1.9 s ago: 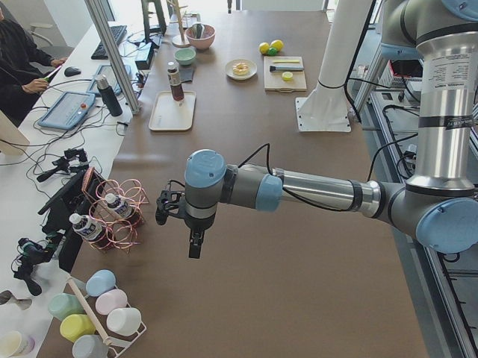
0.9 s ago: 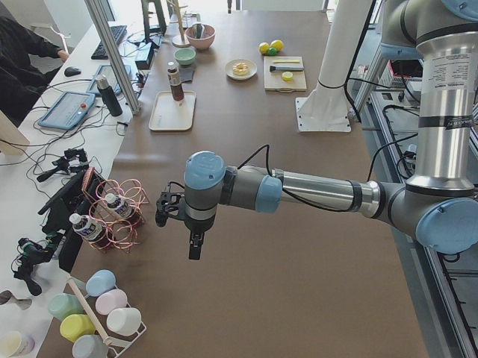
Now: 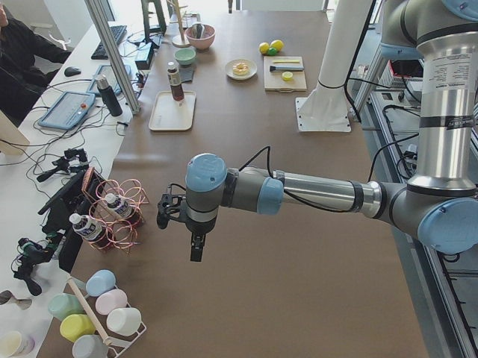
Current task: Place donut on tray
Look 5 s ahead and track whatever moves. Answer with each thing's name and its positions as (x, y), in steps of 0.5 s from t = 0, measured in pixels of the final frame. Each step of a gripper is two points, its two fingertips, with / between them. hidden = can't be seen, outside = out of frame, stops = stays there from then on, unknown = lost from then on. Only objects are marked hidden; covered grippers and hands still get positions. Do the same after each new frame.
robot's right gripper: (230, 14)/(230, 8) (229, 14)/(230, 8) (229, 14)/(229, 8) (229, 14)/(229, 8) (229, 14)/(229, 8) (228, 14)/(229, 7) (228, 15)/(228, 8) (229, 23)/(229, 17) (232, 41)/(232, 36) (237, 55)/(236, 49) (239, 60)/(238, 54)

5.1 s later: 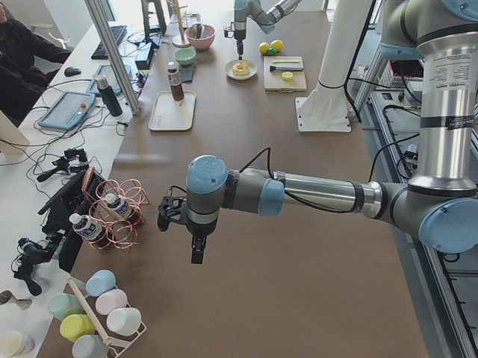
round cream plate: (240, 69) (241, 70) (242, 70) (240, 70) (234, 68) (229, 70) (226, 76) (224, 81) (230, 92) stops
golden glazed donut: (240, 69) (241, 69) (241, 70) (239, 70) (234, 68) (229, 70) (226, 76) (224, 81) (230, 91) (232, 94) hidden
robot's left gripper: (197, 260)/(200, 232) (197, 260)/(200, 232) (197, 260)/(200, 232) (196, 257)/(200, 229) (189, 250)/(194, 223) (178, 244)/(186, 217) (175, 238)/(184, 213) (173, 238)/(183, 214) (183, 214)/(193, 190) (199, 173)/(206, 152) (209, 136)/(210, 115)
robot's right gripper: (240, 61)/(238, 55) (240, 64)/(239, 59) (239, 62)/(239, 62) (239, 62)/(239, 62) (233, 60)/(233, 60) (226, 57)/(226, 56) (223, 65)/(223, 65) (226, 76)/(226, 76) (233, 85)/(233, 84) stops

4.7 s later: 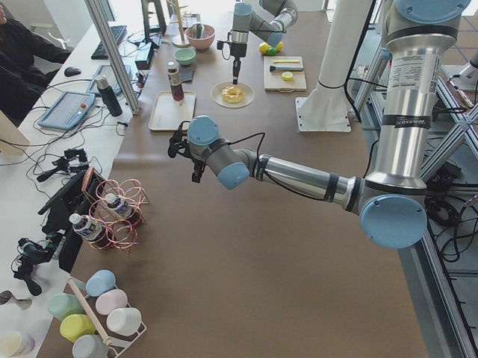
robot's left gripper: (203, 162)/(208, 141) (215, 127)/(215, 106) (227, 113)/(226, 94) (229, 111)/(228, 95) (230, 111)/(229, 97) (230, 109)/(229, 99) (229, 107)/(229, 99) (229, 108)/(228, 100) (229, 108)/(228, 101) stops

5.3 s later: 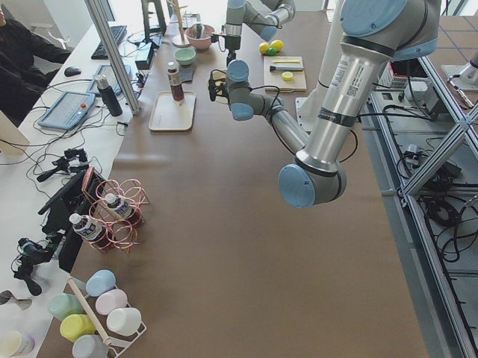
round cream plate: (227, 91) (226, 90) (225, 92) (223, 99) (221, 107) (218, 120) (215, 133) (205, 132) (189, 119) (180, 114) (174, 113)
golden glazed donut: (226, 90) (226, 90) (225, 91) (223, 99) (221, 107) (218, 120) (216, 133) (205, 131) (190, 118) (180, 114) (174, 112)
robot's left gripper: (229, 104)/(229, 104) (229, 104)/(229, 104) (227, 106)/(227, 106) (227, 107)/(227, 107) (221, 120)/(221, 120) (224, 146)/(224, 146) (223, 154)/(223, 154) (212, 137)/(212, 137) (201, 126)/(200, 126) (190, 123)/(190, 122) (185, 121)/(185, 121)
robot's right gripper: (229, 78)/(230, 77) (227, 75)/(230, 72) (225, 72)/(229, 69) (224, 71)/(228, 68) (221, 70)/(225, 66) (216, 63)/(220, 58) (217, 48)/(218, 40) (225, 38)/(223, 30) (229, 34)/(228, 26) (231, 22)/(229, 14) (235, 15)/(232, 8)

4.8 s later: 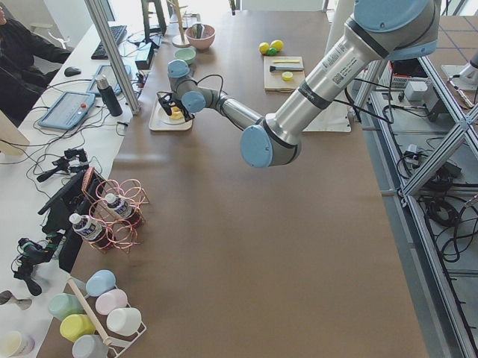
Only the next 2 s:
robot's left gripper: (187, 121)/(187, 121) (183, 122)/(183, 121) (179, 121)/(179, 121) (179, 120)/(179, 120) (182, 122)/(177, 111)

